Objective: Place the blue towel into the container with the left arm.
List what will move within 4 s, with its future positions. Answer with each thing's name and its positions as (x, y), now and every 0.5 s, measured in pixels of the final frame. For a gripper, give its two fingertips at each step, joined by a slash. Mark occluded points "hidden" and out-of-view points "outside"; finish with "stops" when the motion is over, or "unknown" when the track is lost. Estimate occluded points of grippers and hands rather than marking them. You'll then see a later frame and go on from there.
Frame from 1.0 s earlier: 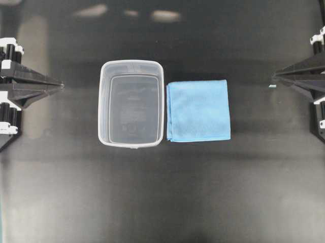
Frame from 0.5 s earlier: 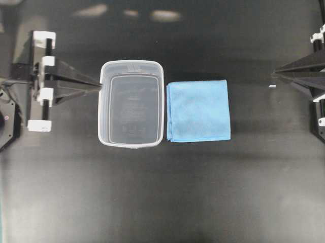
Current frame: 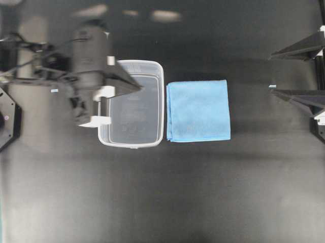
blue towel: (199, 111) (199, 111) (199, 111) (199, 111) (199, 112) (194, 96) (151, 89) (136, 95) (136, 96)
robot's left gripper: (141, 83)/(141, 87) (187, 66)/(186, 105) (202, 86)/(201, 119) (200, 91)/(199, 122) (200, 112)/(200, 117) (202, 86)/(202, 92) (141, 78)/(141, 83) (129, 87)/(129, 93) (129, 81)/(129, 101)
robot's right gripper: (277, 97)/(273, 53) (284, 96)/(280, 53) (297, 95)/(293, 51) stops

